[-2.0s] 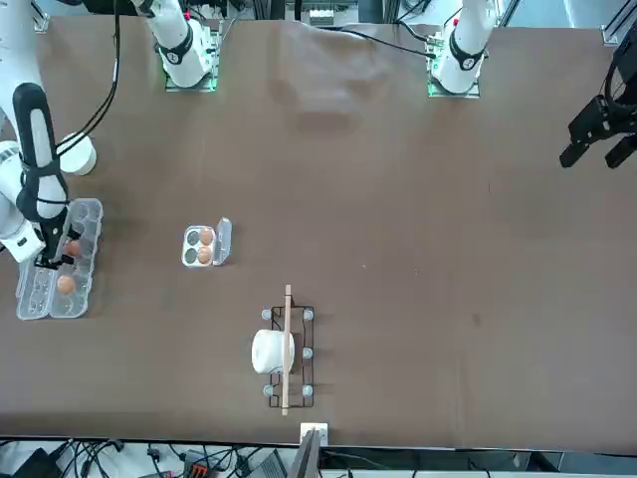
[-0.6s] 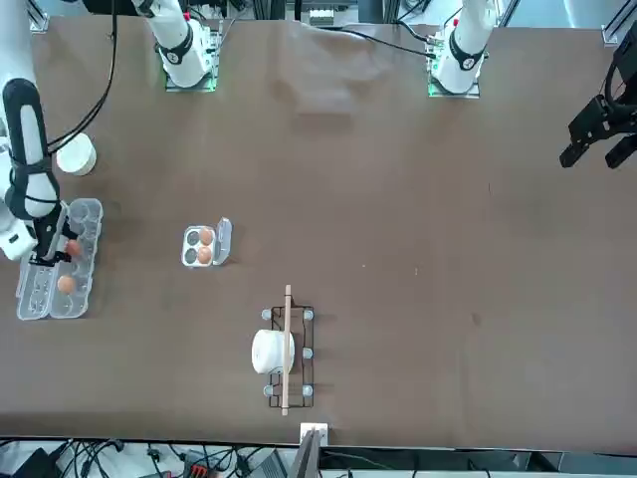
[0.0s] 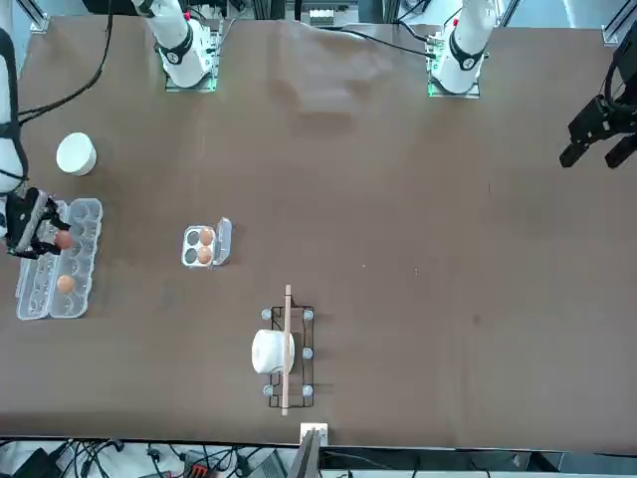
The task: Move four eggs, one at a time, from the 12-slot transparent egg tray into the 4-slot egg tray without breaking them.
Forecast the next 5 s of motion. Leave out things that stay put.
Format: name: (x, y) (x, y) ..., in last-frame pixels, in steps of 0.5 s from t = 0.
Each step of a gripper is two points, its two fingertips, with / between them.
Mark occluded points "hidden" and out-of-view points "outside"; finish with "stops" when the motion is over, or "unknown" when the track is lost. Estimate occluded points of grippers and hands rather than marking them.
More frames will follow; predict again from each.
brown egg: (63, 240) (94, 239) (126, 233) (151, 225) (171, 221) (183, 220) (182, 227) (183, 230) (184, 232) stops
left gripper: (70, 228)/(60, 251) (102, 227)/(88, 250) (135, 222)/(119, 244) (161, 216)/(144, 235) (181, 212)/(164, 228) (193, 213)/(175, 228) (192, 220)/(174, 235) (193, 222)/(175, 237) (194, 224)/(176, 238) (195, 226)/(177, 240) (196, 229)/(178, 243)

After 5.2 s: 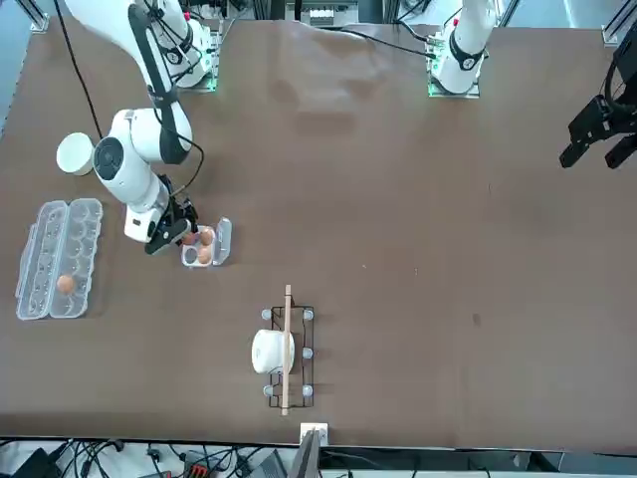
left gripper: (197, 230)/(179, 244) (199, 230)/(180, 245) (198, 227)/(175, 246) (175, 228)/(151, 249) (141, 229)/(118, 255) (116, 231)/(98, 261) (92, 238)/(76, 271) (77, 246)/(63, 280) (72, 255)/(60, 290) (69, 263)/(59, 297) (72, 266)/(64, 300)

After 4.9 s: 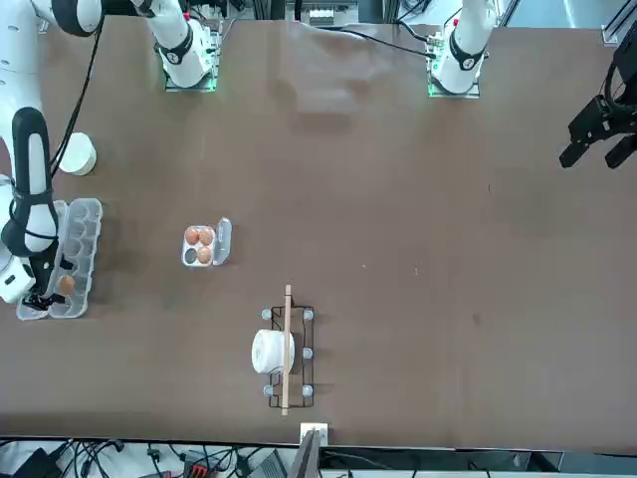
brown egg: (66, 284) (66, 284) (66, 284) (66, 284) (65, 284) (67, 282) (74, 271) (82, 260) (109, 249) (132, 248) (151, 252)
left gripper: (73, 266)/(65, 300) (71, 267)/(64, 300) (71, 269)/(66, 301) (71, 271)/(66, 297) (70, 272)/(65, 297) (72, 270)/(66, 294) (80, 258)/(72, 283) (88, 247)/(78, 272) (115, 238)/(103, 260) (141, 238)/(125, 258) (161, 243)/(144, 262)

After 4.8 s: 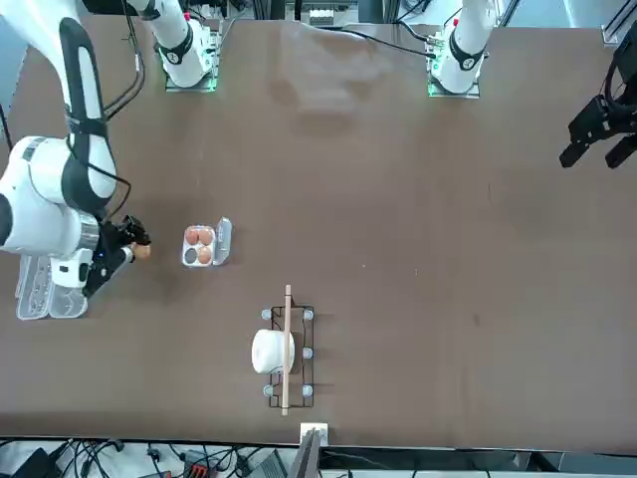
brown egg: (140, 250) (162, 255) (171, 254) (179, 253) (183, 252) (183, 251) (183, 250) (186, 252) stops
left gripper: (150, 241)/(133, 260) (172, 246)/(155, 264) (180, 246)/(165, 264) (188, 245)/(174, 263) (192, 244)/(179, 262) (192, 243)/(179, 261) (193, 242)/(179, 260) (196, 241)/(181, 263) (195, 241)/(179, 269) (181, 242)/(158, 269) (159, 239)/(121, 264)

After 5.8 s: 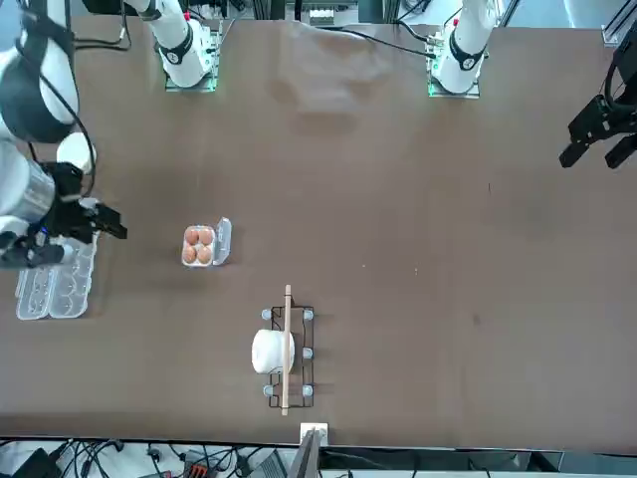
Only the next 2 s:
left gripper: (126, 235)/(66, 257) (98, 189)/(51, 197) (90, 179)/(48, 183) (87, 180)/(44, 184) (78, 168)/(35, 172)

